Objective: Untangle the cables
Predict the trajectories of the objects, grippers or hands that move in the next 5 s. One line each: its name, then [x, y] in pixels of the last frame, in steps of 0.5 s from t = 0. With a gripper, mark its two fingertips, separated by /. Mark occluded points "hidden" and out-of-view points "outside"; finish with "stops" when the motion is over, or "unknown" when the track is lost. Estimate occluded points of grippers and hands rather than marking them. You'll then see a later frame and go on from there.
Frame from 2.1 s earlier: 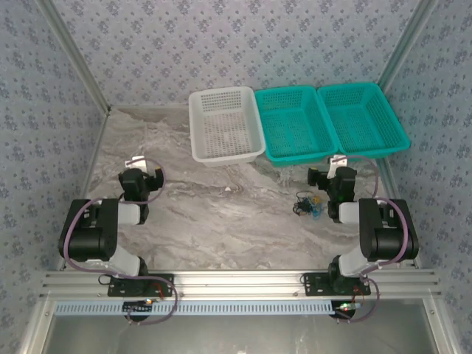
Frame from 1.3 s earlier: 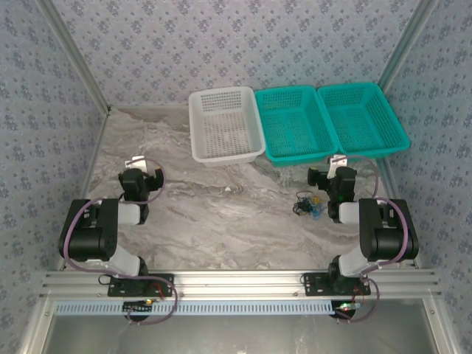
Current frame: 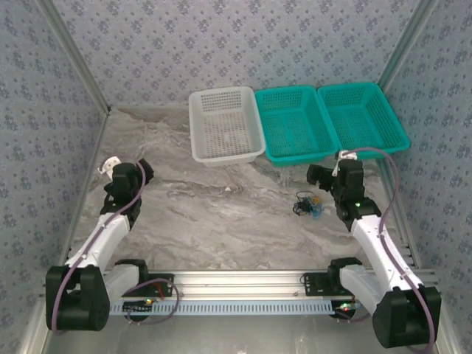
black cable: [303, 202] [303, 202] [303, 202] [300, 202] [280, 201] [253, 199] [253, 201] [261, 206] [266, 207] stops
black cable: [302, 206] [302, 206] [302, 206] [299, 207] [280, 208] [254, 205] [253, 207] [261, 212] [267, 213] stops
yellow cable: [313, 202] [313, 202] [313, 202] hidden hidden [261, 198] [264, 199] [271, 203] [274, 203] stops
blue cable: [314, 209] [314, 209] [314, 209] [311, 208] [292, 207] [265, 203] [264, 204] [270, 207] [273, 206] stops
robot's left gripper: [118, 180]/[140, 164] [131, 184]/[150, 167] [138, 182]/[157, 166] [147, 183]/[167, 168] [170, 195]/[189, 182] [200, 201]/[220, 193] [226, 201]/[245, 203] [233, 198]/[249, 199] [243, 197]/[256, 199] [253, 199]/[264, 200] [261, 197]/[272, 202]
robot's right gripper: [314, 168]/[341, 174] [308, 193]/[331, 207] [300, 202]/[322, 212] [303, 200]/[315, 204] [288, 202]/[288, 202] [260, 198]/[260, 198] [260, 197]/[260, 197] [272, 211]/[272, 211] [277, 208]/[284, 211] stops

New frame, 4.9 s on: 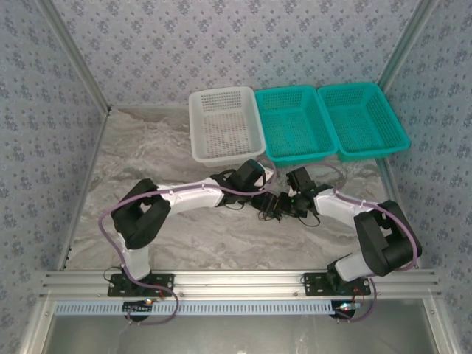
black cable: [268, 208] [268, 208] [270, 207] [270, 204] [265, 201] [258, 197] [256, 195] [250, 190] [246, 188] [233, 187] [221, 181]
black cable: [269, 214] [269, 214] [272, 213] [278, 211] [272, 207] [264, 206] [263, 205] [261, 205] [267, 206] [271, 206] [280, 206]
yellow cable: [275, 203] [275, 203] [277, 203] hidden hidden hidden hidden hidden hidden hidden [300, 210]
blue cable: [274, 205] [274, 205] [279, 205] [290, 206] [287, 206] [278, 206] [275, 205] [274, 206] [283, 211] [288, 213] [294, 216]
robot's left gripper: [262, 197]/[273, 202] [262, 196]/[272, 203] [260, 198]/[260, 198] [245, 191]/[246, 191] [243, 191]/[244, 191] [242, 186]/[242, 186] [239, 187]/[239, 187] [235, 184]/[235, 184] [205, 172]/[206, 172] [181, 170]/[182, 170] [158, 166]/[159, 166]
robot's right gripper: [278, 209]/[284, 211] [278, 209]/[284, 210] [285, 208]/[287, 209] [299, 209]/[301, 210] [283, 200]/[308, 205] [247, 191]/[269, 186] [247, 194]/[260, 191] [253, 199]/[263, 196] [266, 200]/[273, 199] [271, 201]/[278, 199] [278, 201]/[286, 200]

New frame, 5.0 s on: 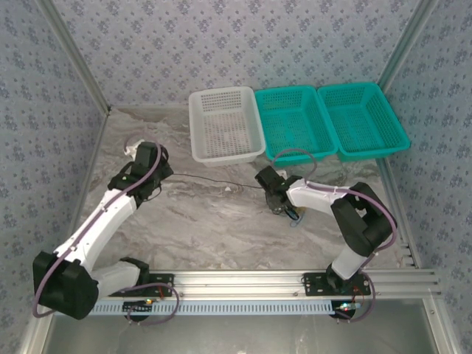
black cable: [221, 181] [151, 176] [162, 185] [163, 157] [213, 152] [233, 162] [247, 160] [271, 142] [307, 120] [336, 124] [340, 118]
black cable: [280, 206] [292, 206] stops
yellow cable: [300, 210] [313, 210] stops
blue cable: [294, 216] [306, 215] stops
robot's left gripper: [158, 166]/[158, 166] [121, 168]/[121, 168] [123, 160]/[124, 160] [146, 137]/[147, 137] [192, 132]/[193, 132] [218, 134]/[218, 134] [216, 133]/[216, 133] [206, 153]/[220, 145] [186, 153]/[207, 142] [184, 159]/[206, 148] [188, 161]/[210, 150]
robot's right gripper: [279, 201]/[286, 200] [293, 201]/[303, 200] [275, 183]/[301, 183] [276, 176]/[298, 180] [240, 173]/[257, 161] [227, 165]/[243, 156] [253, 159]/[253, 159] [273, 138]/[273, 138] [346, 97]/[346, 97] [362, 102]/[373, 104] [344, 123]/[371, 131]

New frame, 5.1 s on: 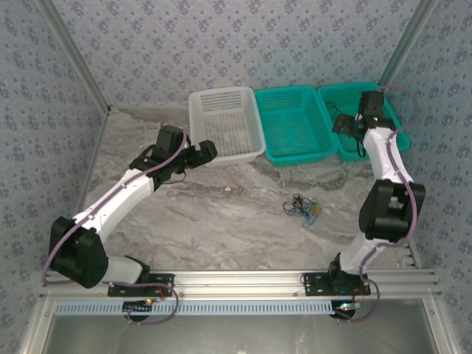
black cable: [294, 205] [294, 205] [294, 205] [294, 205] [294, 205] [294, 205] [288, 205] [273, 206] [255, 203] [248, 203] [247, 203]
yellow cable: [314, 209] [314, 209] [314, 209] [314, 209] [314, 210] [314, 210] [307, 210] [289, 205] [265, 195] [258, 194] [260, 191]
blue cable: [306, 214] [306, 214] [306, 214] [306, 214] [306, 214] [306, 214] [300, 213] [286, 212] [268, 208] [258, 206] [256, 205]
robot's left gripper: [191, 160]/[212, 150] [215, 165]/[238, 161] [237, 164]/[260, 168] [254, 173]/[276, 181] [258, 177]/[280, 185] [258, 178]/[280, 185] [257, 180]/[279, 187] [244, 182]/[266, 188] [241, 187]/[261, 198] [245, 183]/[262, 199] [252, 183]/[265, 193]
robot's right gripper: [341, 127]/[367, 135] [316, 153]/[342, 161] [314, 181]/[341, 189] [306, 196]/[333, 203] [314, 203]/[330, 213] [315, 209]/[322, 216] [314, 211]/[314, 211] [292, 203]/[292, 203] [262, 189]/[262, 189] [257, 187]/[257, 187] [255, 185]/[255, 185]

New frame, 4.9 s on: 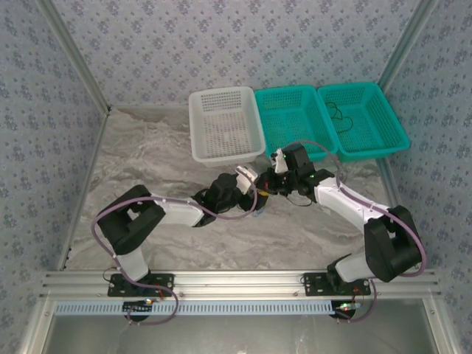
black cable: [247, 203] [247, 203] [246, 201] [243, 198] [238, 197] [224, 199] [209, 199] [202, 199] [191, 199] [190, 200] [204, 203]
yellow cable: [260, 192] [260, 187] [265, 181] [277, 171] [294, 167] [305, 184] [309, 189] [342, 186] [352, 178] [351, 167] [325, 132]
blue cable: [257, 205] [256, 204] [254, 202] [254, 196] [250, 191] [237, 195] [221, 195] [211, 195] [197, 194] [196, 195] [214, 191]
robot's left gripper: [252, 180]/[266, 193] [254, 189]/[261, 194] [250, 190]/[257, 194] [246, 189]/[253, 193] [244, 190]/[246, 191] [229, 194]/[231, 194] [208, 194]/[213, 194] [204, 194]/[209, 194] [180, 197]/[187, 196] [189, 195]/[196, 194] [220, 192]/[232, 192]
robot's right gripper: [255, 185]/[255, 185] [262, 178]/[262, 178] [273, 171]/[273, 171] [290, 160]/[290, 160] [311, 157]/[311, 157] [349, 178]/[349, 178] [376, 188]/[376, 188] [360, 181]/[360, 181] [384, 173]/[384, 173] [366, 150]/[366, 150] [337, 107]/[337, 107]

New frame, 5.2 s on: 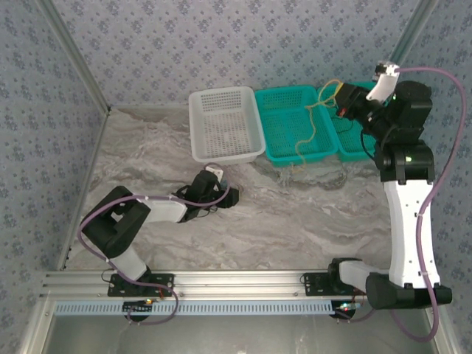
black cable: [210, 204] [212, 202] [212, 201] [214, 201] [236, 205] [240, 206] stops
yellow cable: [314, 118] [302, 96] [294, 124] stops
blue cable: [222, 190] [223, 188] [221, 186] [223, 186] [248, 194] [253, 195] [255, 199] stops
robot's left gripper: [222, 192]/[236, 194] [218, 190]/[238, 192] [214, 190]/[235, 190] [219, 189]/[240, 190] [246, 194]/[265, 201] [249, 190]/[267, 200] [227, 189]/[248, 189] [233, 189]/[248, 188] [247, 194]/[260, 197] [235, 192]/[250, 193] [236, 193]/[247, 193]
robot's right gripper: [339, 87]/[339, 87] [326, 55]/[326, 55] [303, 99]/[329, 105] [314, 127]/[342, 136] [308, 145]/[334, 155] [275, 175]/[298, 184] [255, 178]/[277, 185] [254, 182]/[275, 189] [268, 189]/[285, 195] [258, 194]/[270, 197] [255, 195]/[262, 196]

